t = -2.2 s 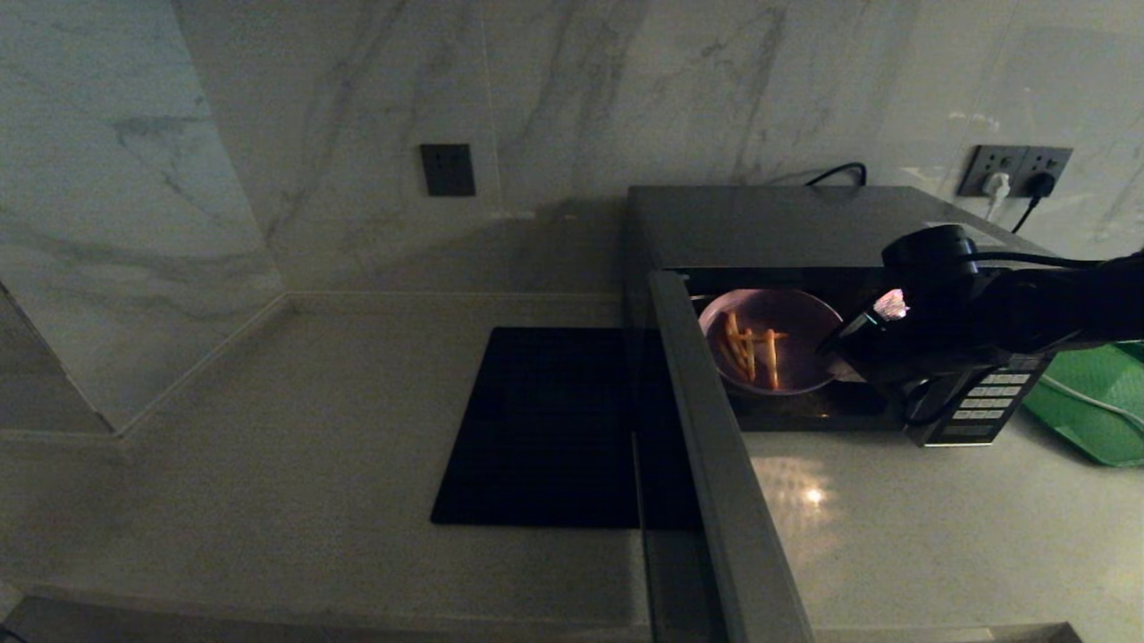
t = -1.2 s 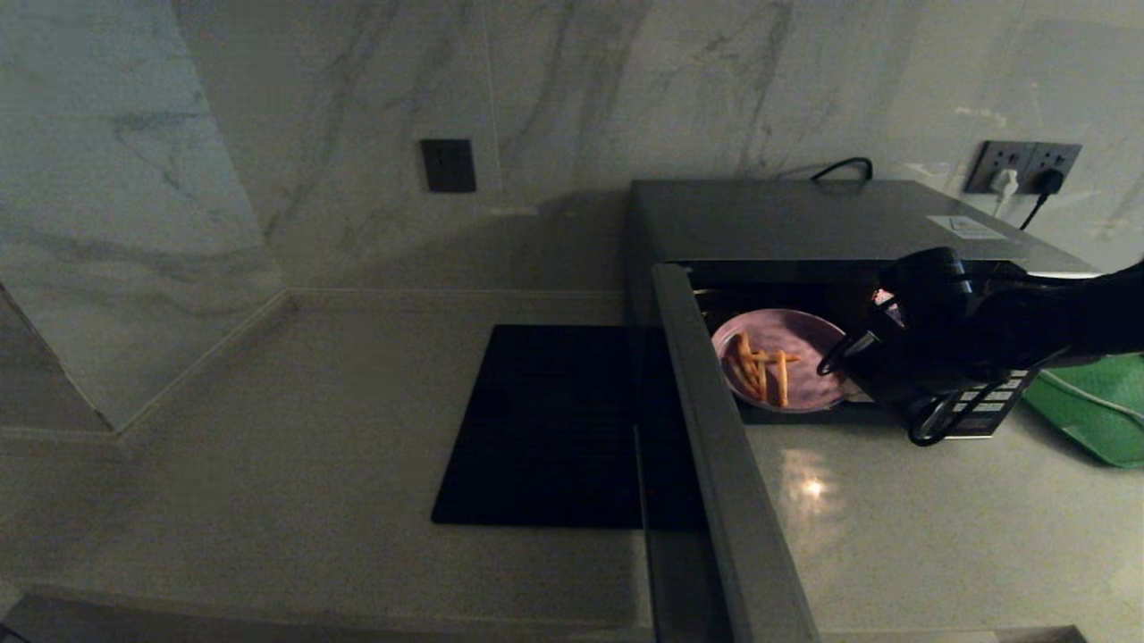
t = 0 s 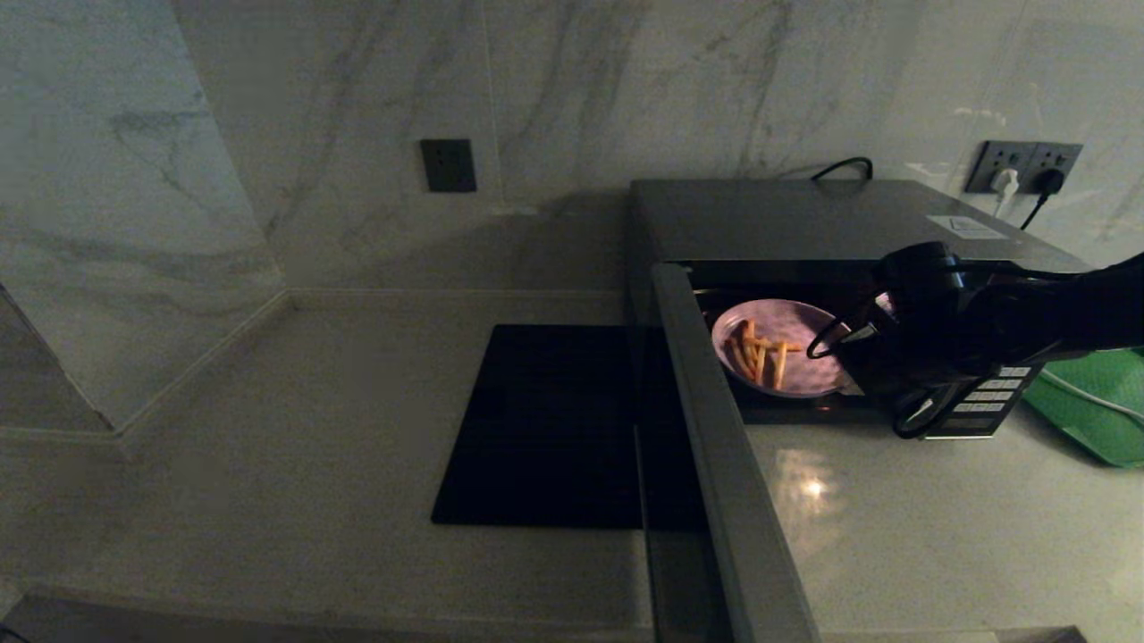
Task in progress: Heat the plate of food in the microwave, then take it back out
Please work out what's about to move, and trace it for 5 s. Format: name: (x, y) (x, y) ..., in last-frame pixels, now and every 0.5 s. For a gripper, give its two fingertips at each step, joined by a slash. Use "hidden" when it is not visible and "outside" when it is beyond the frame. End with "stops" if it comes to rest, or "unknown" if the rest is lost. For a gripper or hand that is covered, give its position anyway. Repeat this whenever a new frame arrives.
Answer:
robot's right gripper: (840, 388)/(842, 390) (831, 386)/(832, 387) (824, 389)/(826, 391) (824, 386)/(825, 388) (813, 369)/(833, 397) (809, 356)/(843, 403) (839, 369)/(883, 426) (930, 422)/(937, 430) (1066, 441)/(1068, 443) outside outside

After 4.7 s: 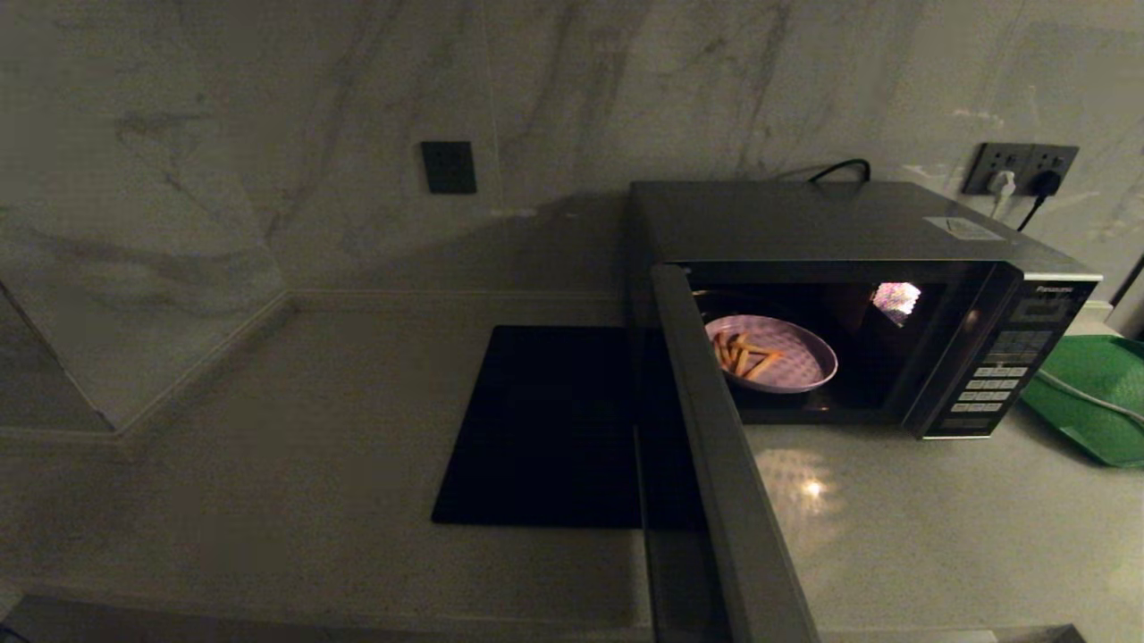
microwave door with dark glass: (710, 491) (710, 491) (710, 491) (710, 491) (710, 491) (710, 491) (710, 491) (717, 491) (739, 491) (786, 486) (837, 466)
robot's right gripper: outside outside (923, 393)/(926, 394) (801, 464)/(805, 463) (745, 515)/(749, 514) (723, 544)/(727, 543) (707, 563)/(711, 561) (717, 556)/(721, 555) (726, 550)/(730, 549) (771, 472)/(775, 472) (812, 436)/(815, 436)

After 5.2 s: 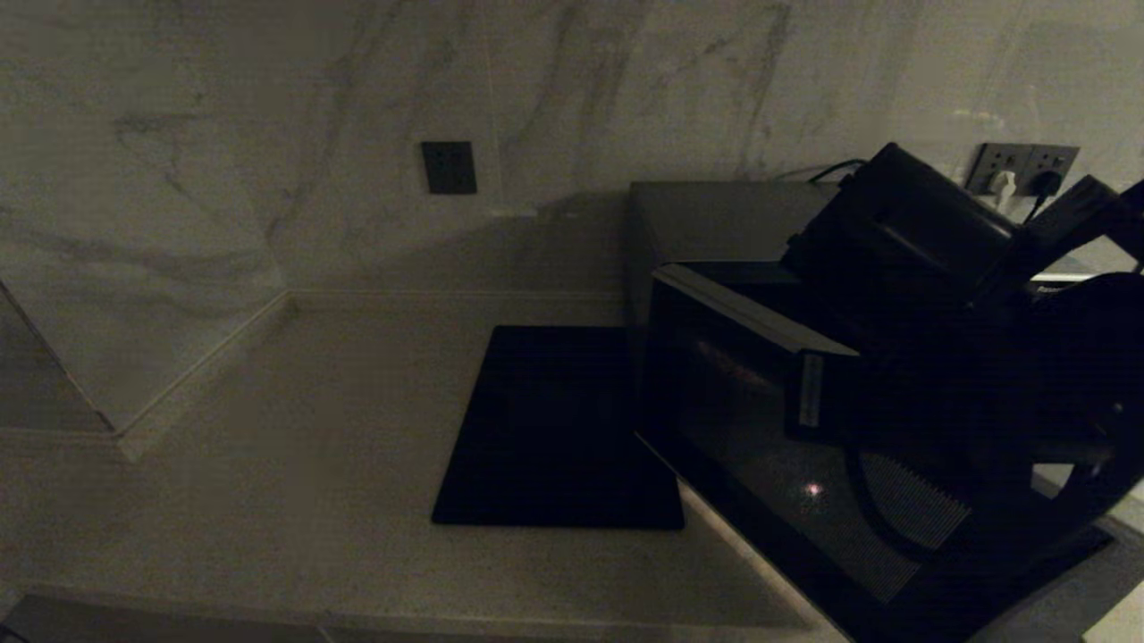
microwave door with dark glass: (856, 455) (868, 426) (850, 381) (834, 362) (841, 370) (842, 372) (842, 372) (842, 372) (839, 367) stops
robot's right gripper: (827, 427)/(830, 427) (881, 391)/(885, 392) (910, 379)/(913, 380) (928, 376)/(931, 377) (944, 369)/(947, 370) (931, 363)/(933, 364) (925, 354)/(928, 355) (919, 337)/(922, 338) (906, 334)/(908, 335) (896, 332)/(899, 333) (885, 326)/(888, 327)

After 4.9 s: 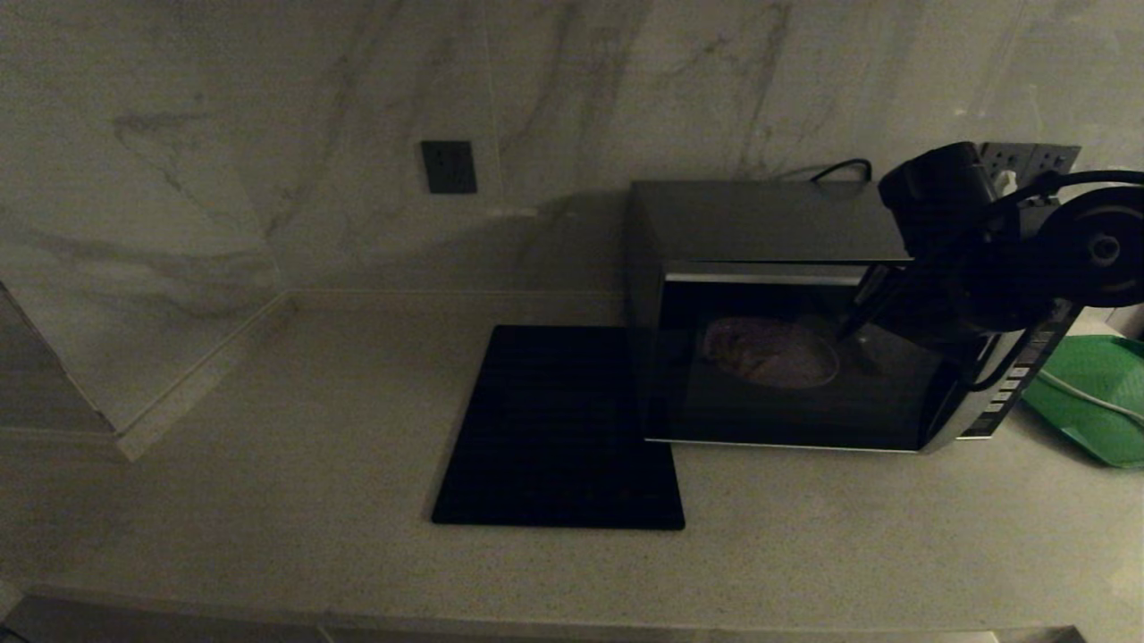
robot's right gripper: (887, 328)/(889, 329) (880, 326)/(882, 327) (872, 321)/(874, 322) (866, 317)/(868, 318) (894, 315)/(896, 316) (1067, 307)/(1070, 308) outside (1137, 384)/(1138, 387) (1137, 452)/(1138, 454) (1084, 461)/(1085, 463) (1024, 470)/(1025, 472)

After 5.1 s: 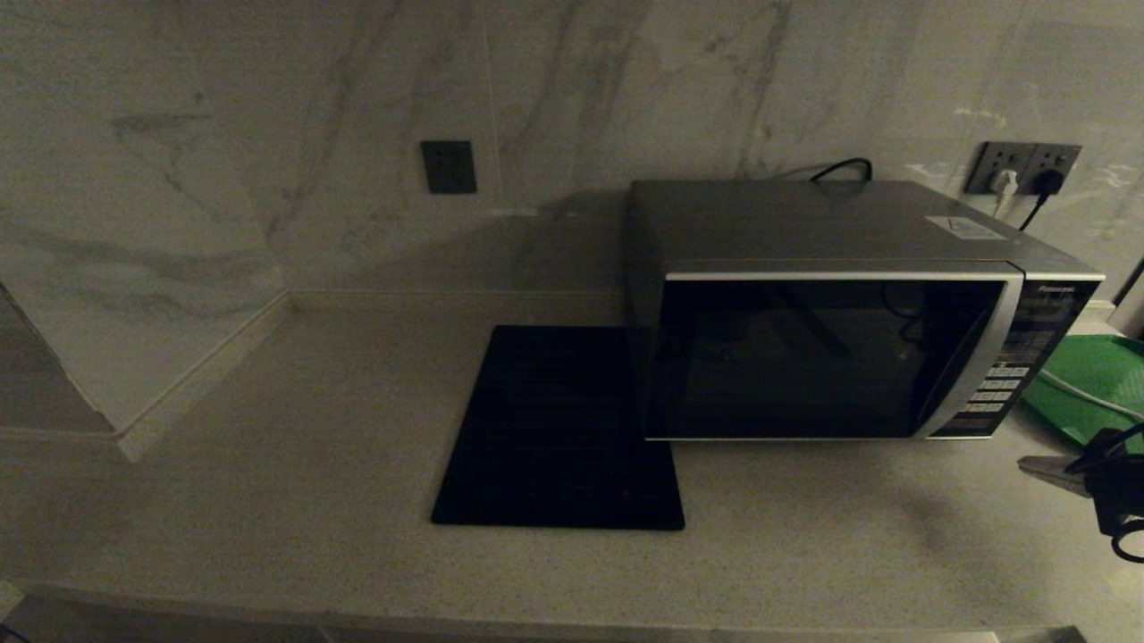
robot's right gripper: (1019, 470)/(1020, 472) (998, 455)/(999, 457) (990, 443)/(990, 444) (982, 436)/(982, 438) (973, 429)/(973, 431) (968, 427)/(968, 429) (960, 425)/(961, 427) (953, 419)/(954, 421) (1008, 430)/(1009, 432) (1121, 418)/(1122, 420) outside

